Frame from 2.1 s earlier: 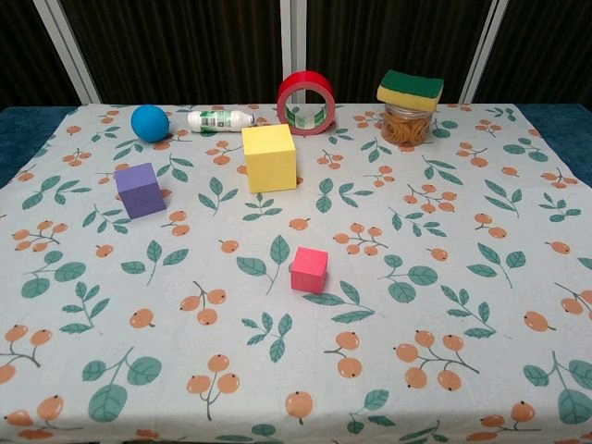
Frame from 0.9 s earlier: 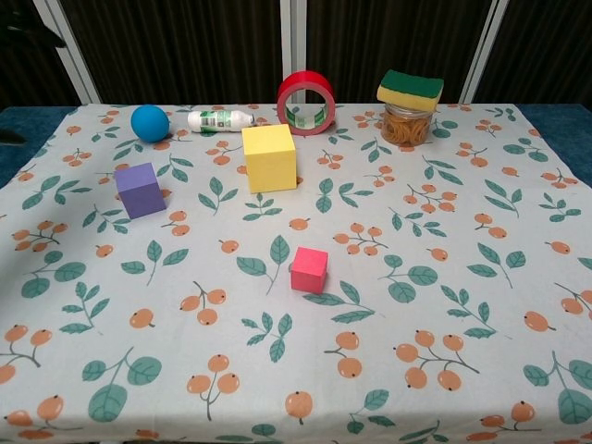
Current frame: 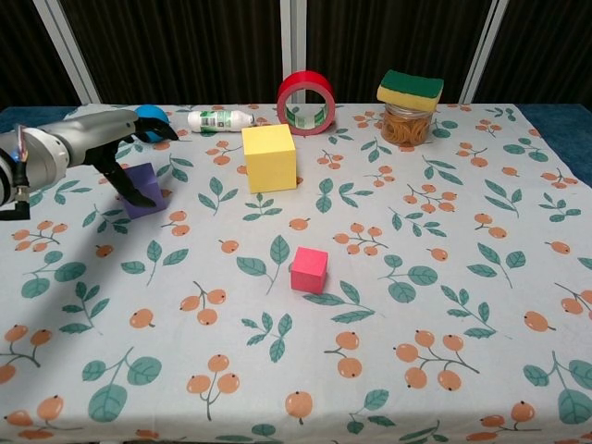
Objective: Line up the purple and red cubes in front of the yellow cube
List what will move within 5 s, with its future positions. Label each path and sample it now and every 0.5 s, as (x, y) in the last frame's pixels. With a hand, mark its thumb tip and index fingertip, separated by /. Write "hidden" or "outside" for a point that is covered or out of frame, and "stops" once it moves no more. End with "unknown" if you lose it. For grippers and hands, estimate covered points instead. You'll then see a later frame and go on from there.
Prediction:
purple cube: (141, 191) (129, 186) (139, 189) (136, 188) (177, 171) (246, 172) (283, 182) (287, 190) (281, 192) (280, 198) (279, 199)
five-fingered robot hand: (154, 204)/(178, 139) (125, 205)/(138, 161) (133, 208)/(142, 165) (137, 201)/(143, 165) (177, 188)/(184, 144) (245, 189)/(257, 146) (282, 199)/(294, 158) (286, 207)/(299, 168) (280, 209)/(293, 170) (278, 211)/(302, 162) (288, 212)/(327, 145)

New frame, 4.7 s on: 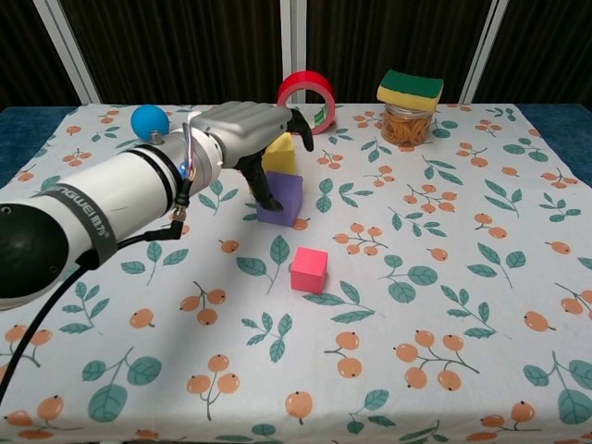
purple cube: (280, 199) (279, 198) (278, 198) (277, 197) (274, 192) (268, 191) (267, 191) (267, 191) hidden hidden (267, 191)
five-fingered robot hand: (282, 208)/(311, 151) (293, 214)/(339, 140) (302, 218)/(357, 136) (302, 215)/(350, 134) (300, 206)/(343, 125) (294, 204)/(339, 124) (289, 203)/(338, 120) (263, 234)/(317, 172) (264, 266)/(321, 220) (278, 291)/(336, 255) (302, 298)/(358, 262)

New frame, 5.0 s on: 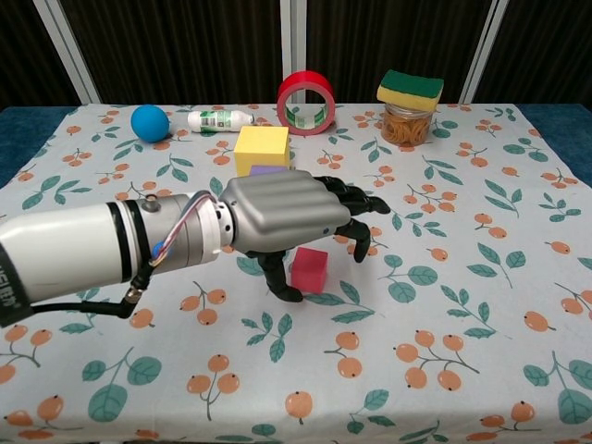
red cube: (309, 270) (309, 267) (307, 264) (304, 259) (295, 240) (283, 219) (281, 226) (282, 226) (282, 226) (280, 225) (274, 221)
five-fingered robot hand: (302, 298)/(358, 262) (303, 283)/(344, 248) (300, 275)/(329, 246) (295, 269)/(320, 245) (286, 249)/(310, 226) (275, 225)/(302, 202) (278, 224)/(319, 184) (303, 221)/(351, 166) (310, 238)/(366, 174) (296, 236)/(354, 172) (280, 233)/(338, 172)

